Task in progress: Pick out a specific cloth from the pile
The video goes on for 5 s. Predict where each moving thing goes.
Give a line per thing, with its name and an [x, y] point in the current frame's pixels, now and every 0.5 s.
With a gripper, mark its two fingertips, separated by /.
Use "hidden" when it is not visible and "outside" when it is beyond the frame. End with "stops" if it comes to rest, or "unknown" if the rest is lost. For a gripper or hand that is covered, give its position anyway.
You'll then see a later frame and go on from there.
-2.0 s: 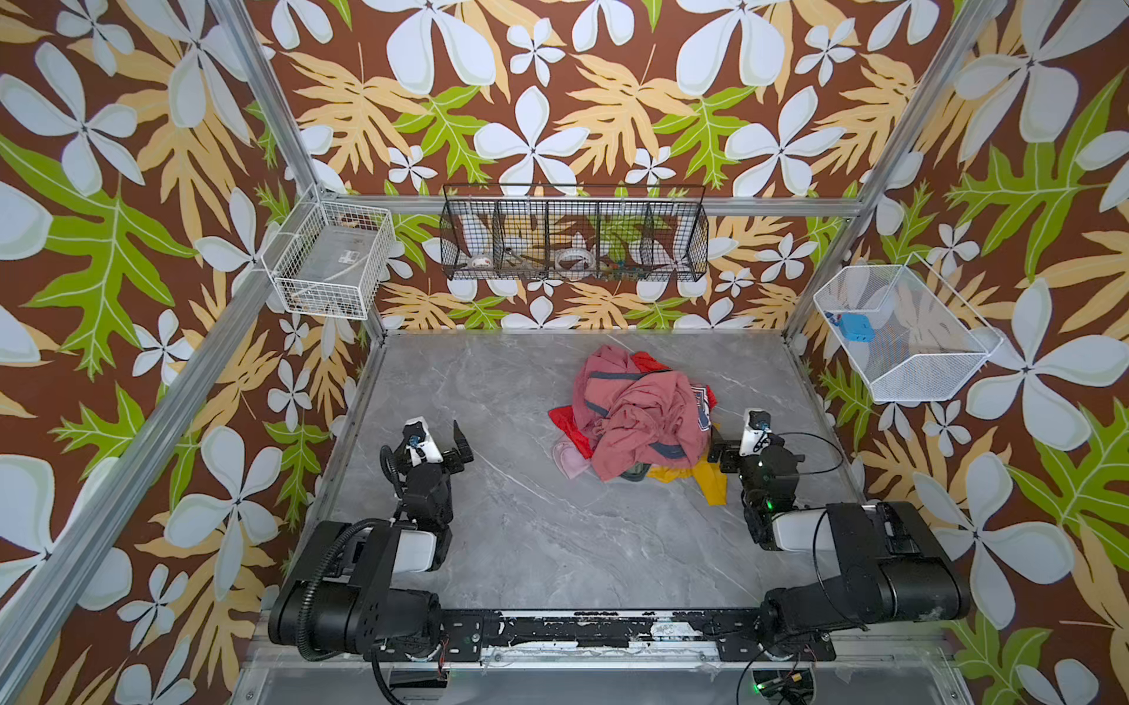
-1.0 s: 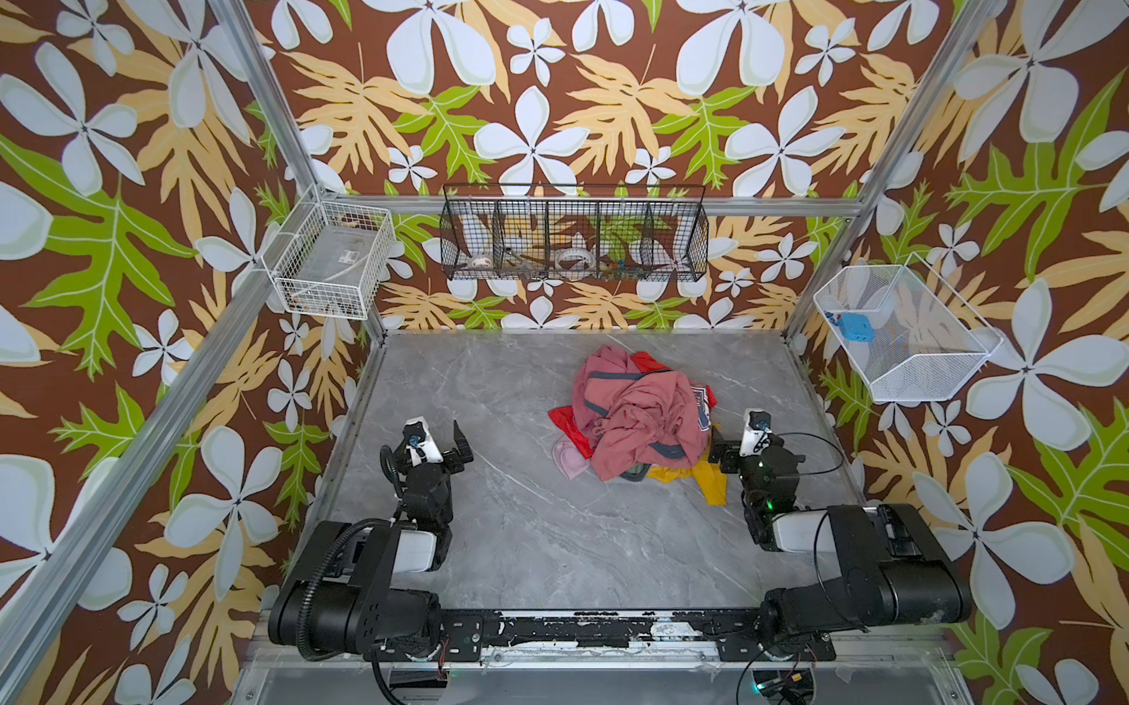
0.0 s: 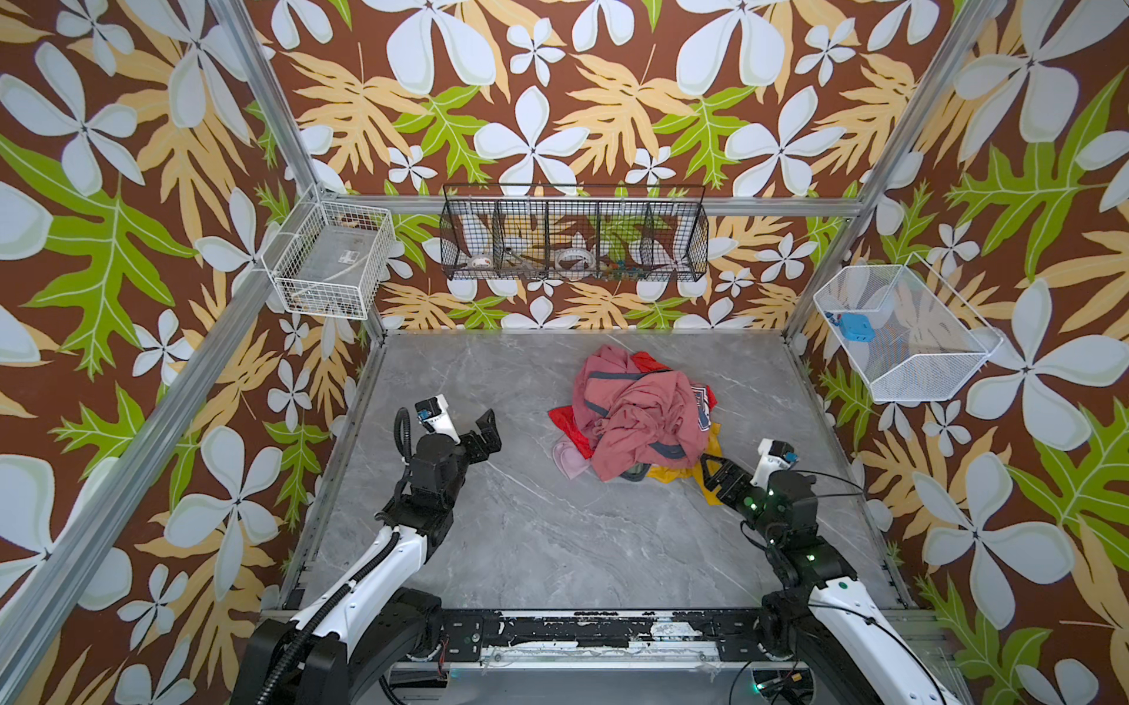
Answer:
red cloth: [621, 405] [621, 405] [621, 405] [621, 405] [621, 405] [621, 405] [621, 408] [622, 413] [623, 419] [623, 428] [626, 433]
light pink cloth: [584, 451] [584, 451] [584, 451] [584, 451] [584, 451] [584, 451] [588, 456] [592, 462] [598, 468] [608, 476] [622, 484]
robot's left gripper: [450, 424]/[491, 412] [458, 430]/[497, 418] [458, 430]/[497, 417] [457, 431]/[497, 419] [456, 432]/[496, 420] [456, 431]/[496, 419] [483, 426]/[524, 419] [530, 409]/[571, 411] [573, 402]/[612, 410] [587, 405]/[627, 413] [585, 409]/[625, 416]
robot's right gripper: [702, 457]/[726, 474] [659, 490]/[678, 504] [636, 476]/[649, 487] [635, 477]/[646, 487] [629, 469]/[638, 479] [638, 459]/[639, 460] [651, 454]/[652, 455] [650, 452]/[651, 453] [650, 446]/[651, 446] [645, 436]/[646, 437] [641, 426]/[642, 426]

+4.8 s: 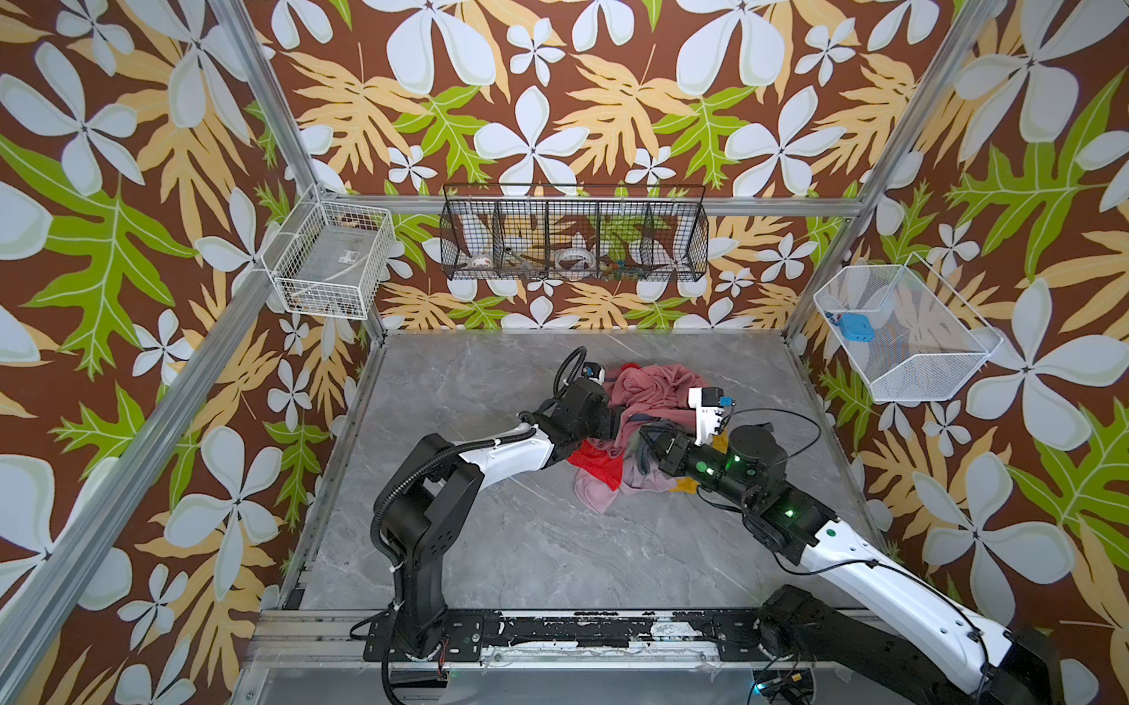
green tank top: [656, 448] [664, 443] [671, 442] [678, 441] [673, 435] [664, 427] [654, 418] [643, 437] [644, 445] stops
dusty rose garment: [647, 402] [647, 402] [649, 402] [651, 403] [652, 411] [653, 423] [654, 437] stops
red cloth: [624, 432] [629, 435] [634, 435] [637, 435] [641, 440] [647, 447] [651, 455] stops
light pink cloth: [616, 481] [630, 489] [645, 494] [656, 498] [661, 502] [665, 506] stops
yellow cloth: [702, 464] [711, 465] [723, 467] [734, 468] stops
robot's left gripper: [585, 408]/[625, 415] [585, 407]/[626, 414] [583, 407]/[623, 414] [580, 409]/[620, 416] [577, 412]/[618, 419] [576, 417]/[616, 425] [560, 425]/[602, 432] [532, 438]/[576, 442] [531, 422]/[576, 433] [597, 386]/[635, 411] [644, 394]/[653, 402]
robot's right gripper: [640, 430]/[641, 430] [643, 420]/[644, 420] [647, 404]/[648, 404] [656, 402]/[657, 402] [664, 371]/[665, 370] [675, 326]/[676, 326] [665, 305]/[667, 304] [650, 332]/[652, 331] [643, 343]/[644, 342] [639, 345]/[640, 344] [642, 352]/[643, 352]

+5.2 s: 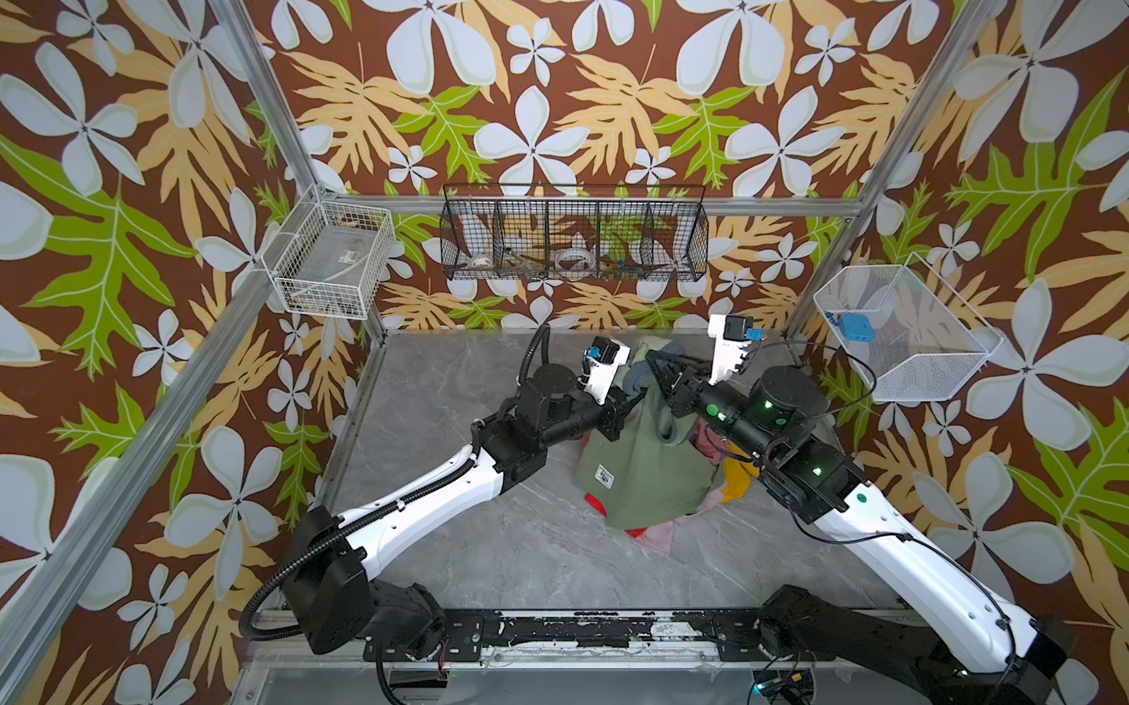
green tank top: [647, 446] [642, 444] [630, 435] [595, 439] [517, 412] [449, 401] [456, 412] [468, 411] [478, 422] [484, 440] [488, 445]
robot's left gripper: [643, 389]/[646, 391] [633, 398]/[636, 399] [608, 391]/[611, 393] [573, 386]/[576, 387] [483, 345]/[488, 346] [424, 337]/[429, 337] [448, 354]/[452, 355] [464, 345]/[468, 346] [482, 383]/[485, 382] [478, 429]/[481, 428] [480, 457]/[483, 456]
robot's right gripper: [647, 354]/[656, 353] [662, 358]/[707, 363] [669, 365]/[715, 373] [675, 385]/[720, 396] [686, 392]/[731, 404] [686, 394]/[732, 407] [686, 399]/[732, 411] [683, 400]/[726, 411] [679, 403]/[720, 413] stops

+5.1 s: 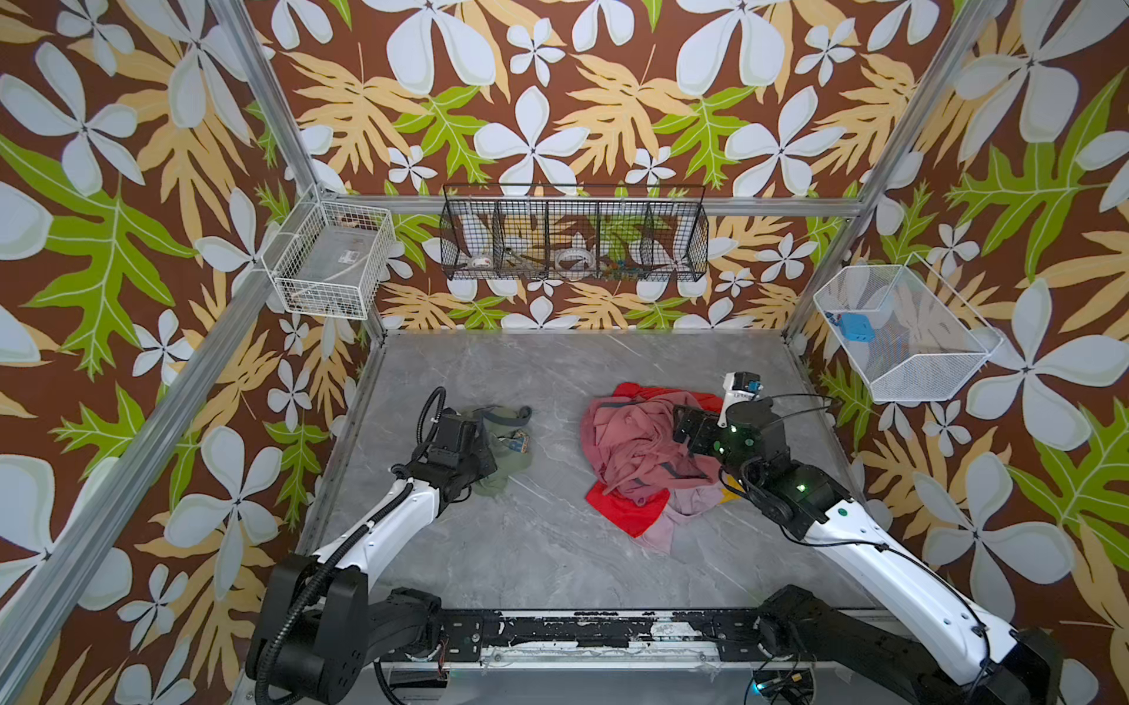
green tank top: [489, 446] [487, 446] [487, 446] [487, 446] [487, 446] [487, 446] [485, 440] [477, 423] [469, 411] stops
robot's left gripper: [481, 460]/[484, 459] [462, 480]/[484, 465] [433, 466]/[460, 446] [441, 433]/[476, 420] [463, 446]/[510, 442] [478, 458]/[519, 459] [493, 450]/[502, 449] [479, 430]/[485, 429] [476, 417]/[483, 417] [466, 418]/[497, 413] [460, 411]/[502, 405]
robot's right gripper: [675, 408]/[716, 418] [681, 411]/[723, 421] [685, 409]/[729, 419] [684, 406]/[728, 415] [681, 407]/[725, 415] [678, 406]/[724, 413] [683, 407]/[729, 413] [684, 406]/[731, 413] [689, 413]/[737, 418] [697, 418]/[747, 419] [718, 415]/[770, 416]

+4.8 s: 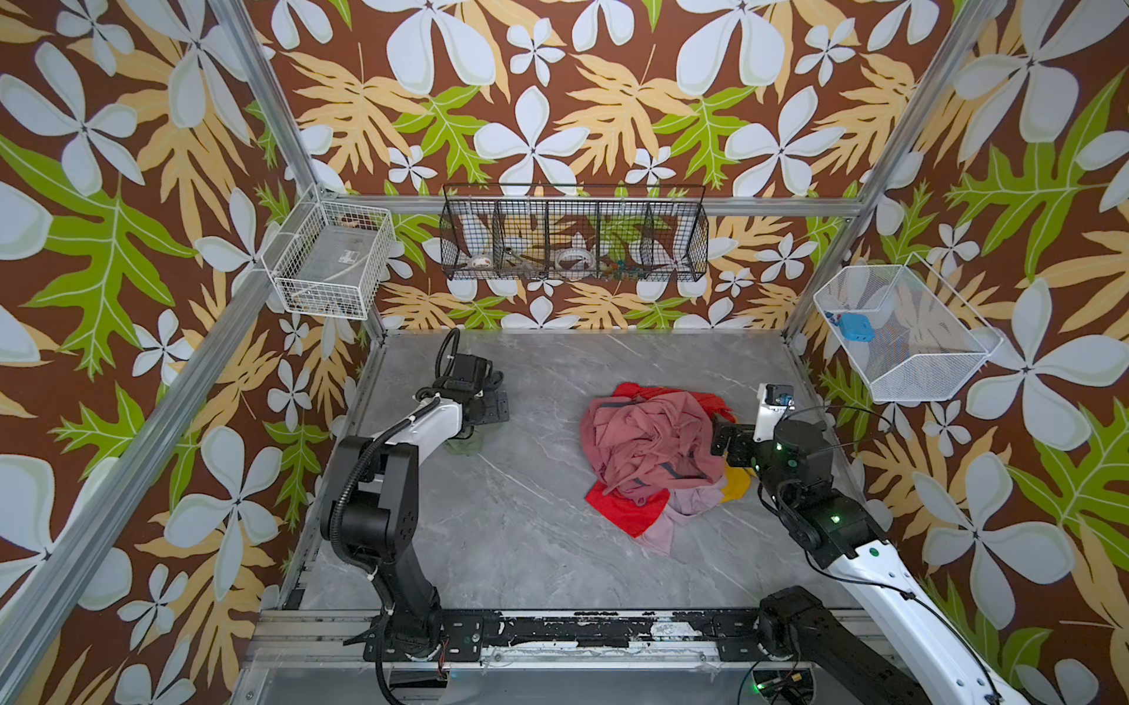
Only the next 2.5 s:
robot's left gripper: [461, 414]/[502, 408] [464, 415]/[505, 408] [445, 418]/[488, 410] [409, 439]/[454, 422] [408, 446]/[453, 433] [409, 436]/[455, 424]
robot's right gripper: [713, 416]/[765, 418] [738, 415]/[792, 421] [746, 439]/[796, 450] [735, 442]/[783, 450] [721, 432]/[768, 437] [721, 429]/[768, 434]

